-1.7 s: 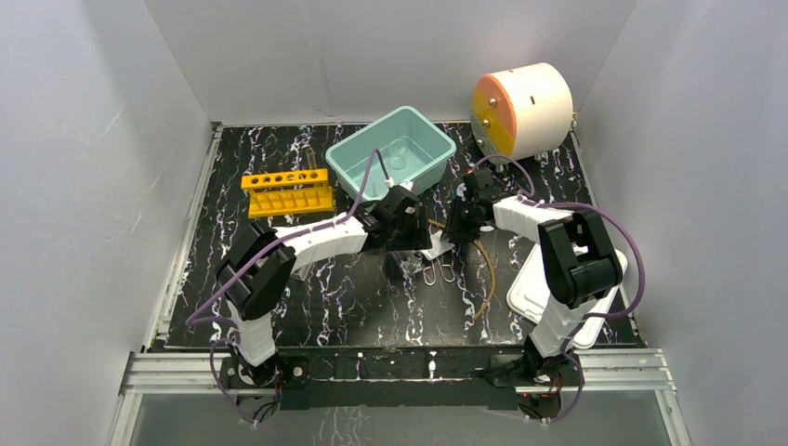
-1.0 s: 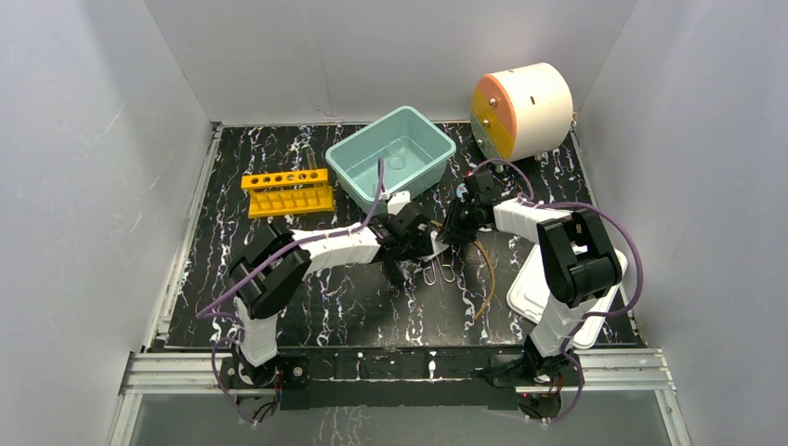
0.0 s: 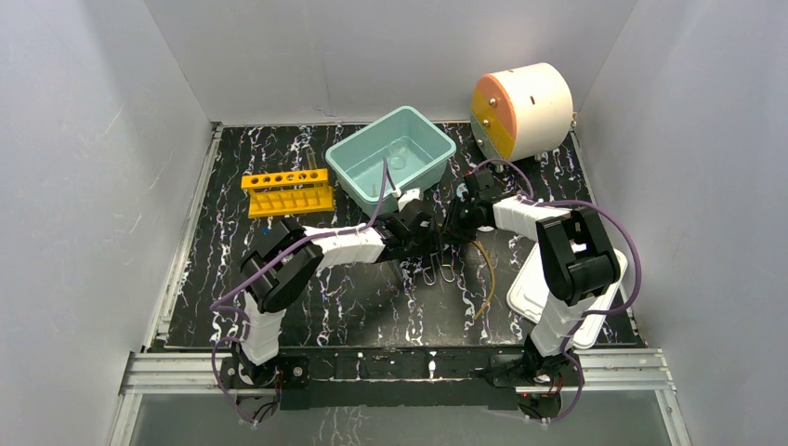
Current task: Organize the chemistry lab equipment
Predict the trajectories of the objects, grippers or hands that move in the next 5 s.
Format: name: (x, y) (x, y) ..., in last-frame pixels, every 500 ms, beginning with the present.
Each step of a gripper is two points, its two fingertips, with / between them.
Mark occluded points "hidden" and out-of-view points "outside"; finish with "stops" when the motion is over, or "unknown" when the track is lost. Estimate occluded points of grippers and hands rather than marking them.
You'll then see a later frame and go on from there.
small white plastic packet: hidden (435, 227) (412, 188) (390, 164) hidden (385, 180) stops
robot's left gripper: (426, 248)/(442, 245) (429, 241)/(430, 241) (417, 192)/(419, 193) (380, 157)/(381, 157) (388, 183)/(391, 183) (384, 165)/(396, 164) (347, 140)/(377, 135) (315, 144)/(348, 136) (292, 205)/(323, 192) (294, 228)/(323, 210) (299, 235)/(327, 214)
robot's right gripper: (437, 239)/(444, 241) (443, 240)/(453, 243) (455, 201)/(473, 206) (452, 212)/(469, 216) (445, 217)/(462, 221) (442, 220)/(460, 223) (413, 250)/(435, 244) (395, 275)/(417, 264) (389, 272)/(408, 265) (388, 268)/(402, 262) (392, 264)/(398, 261)

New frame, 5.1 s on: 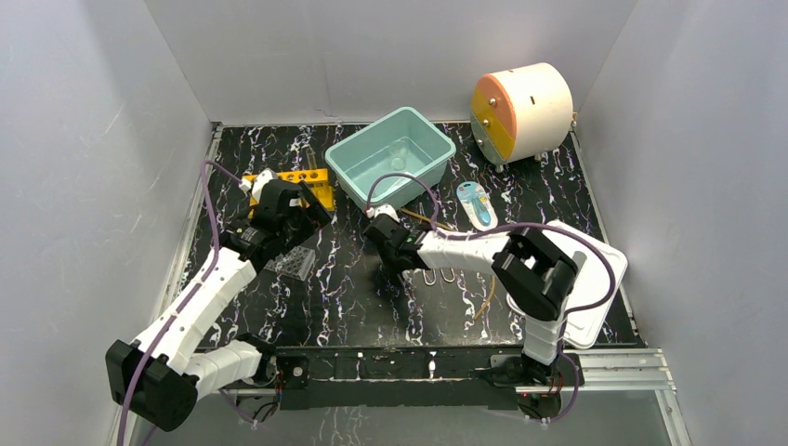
graduated cylinder with blue base: hidden (373, 245) (358, 217) (356, 206) (357, 194) (364, 163) (371, 158) (386, 176) (392, 180) stops
robot's left gripper: (300, 235)/(327, 214) (314, 225)/(336, 202) (332, 214)/(348, 201) (349, 201)/(356, 196) (359, 190)/(364, 187) (366, 160)/(370, 159) (374, 158)/(379, 158) (394, 185)/(398, 186) (398, 190)/(402, 192) (394, 191)/(402, 196) (395, 178)/(406, 187)
robot's right gripper: (393, 266)/(398, 263) (377, 256)/(382, 253) (357, 227)/(363, 225) (354, 218)/(359, 216) (355, 205)/(360, 203) (365, 188)/(381, 185) (413, 161)/(434, 158) (420, 175)/(441, 173) (430, 175)/(453, 175) (450, 183)/(475, 185) (459, 184)/(485, 186)

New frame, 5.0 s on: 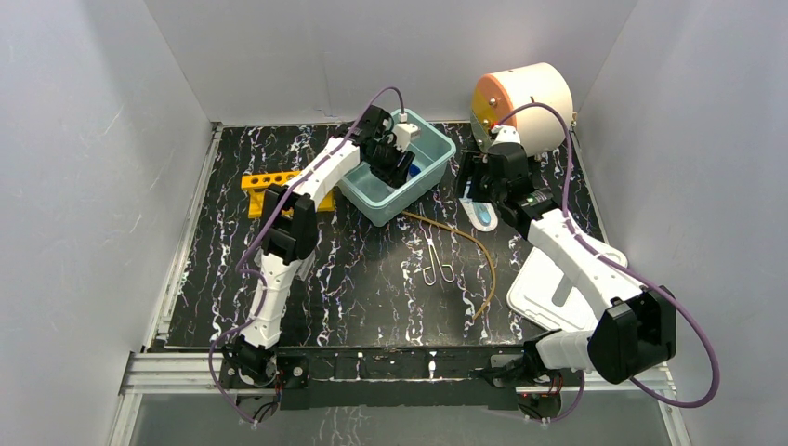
amber rubber tubing: (470, 246) (470, 246) (470, 246) (470, 246) (470, 246) (468, 243) (459, 206) (449, 138) (422, 127) (396, 134) (385, 149)
robot's left gripper: (395, 182)/(405, 189) (377, 137)/(402, 150) (344, 147)/(376, 147) (317, 155)/(352, 150) (318, 158)/(353, 151) (321, 158)/(355, 151) (320, 155)/(354, 148) (317, 152)/(352, 144) (301, 149)/(337, 138) stops
robot's right gripper: (455, 183)/(481, 185) (465, 200)/(491, 202) (468, 237)/(488, 239) (478, 255)/(494, 257) (477, 252)/(489, 253) (483, 250)/(483, 250) (480, 191)/(480, 191) (479, 118)/(479, 118) (440, 106)/(440, 106) (412, 109)/(412, 109) (401, 131)/(401, 131)

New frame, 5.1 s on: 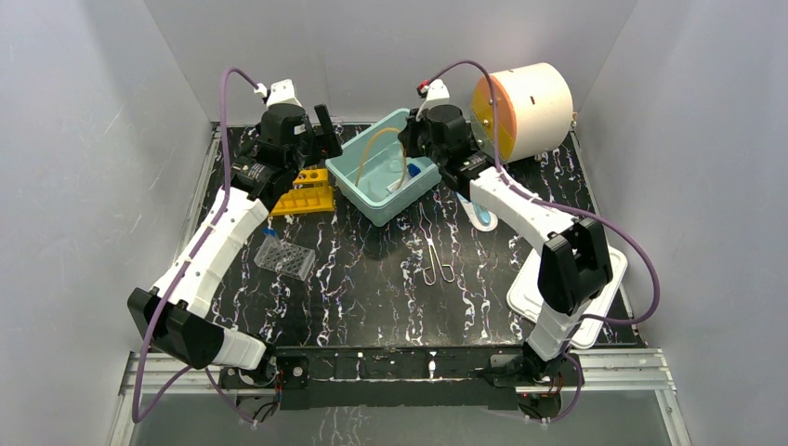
metal crucible tongs: (435, 259) (435, 259) (435, 259) (435, 259) (435, 259) (435, 259) (439, 266) (443, 271) stops
robot's right gripper: (400, 135)/(400, 135) (400, 159)/(400, 159) (404, 150)/(419, 147) (427, 198)/(449, 195) (426, 238)/(447, 237) (427, 253)/(440, 253) (436, 261)/(442, 260) (432, 264)/(449, 262) (428, 230)/(448, 231) (434, 220)/(446, 220) (436, 222)/(440, 221)

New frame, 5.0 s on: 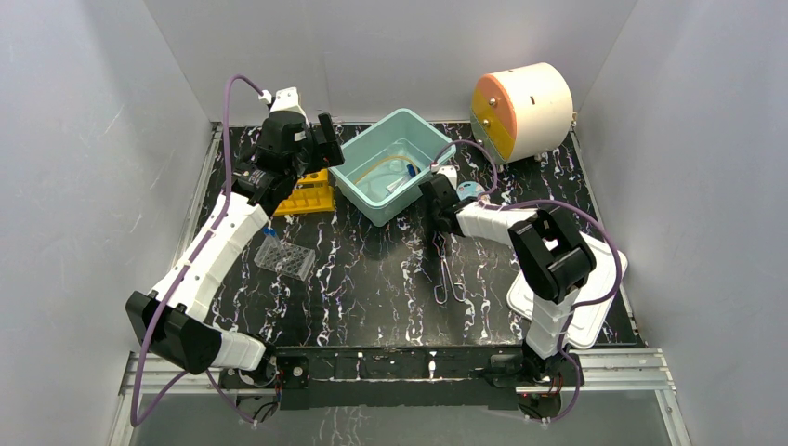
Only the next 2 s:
metal crucible tongs: (446, 274) (447, 275) (452, 251) (443, 246) (436, 243)
robot's left gripper: (301, 155)/(338, 147) (322, 155)/(359, 152) (373, 179)/(404, 185) (418, 219)/(440, 230) (435, 243)/(444, 248)
robot's right gripper: (435, 222)/(441, 221) (443, 220)/(445, 220) (465, 193)/(467, 194) stops

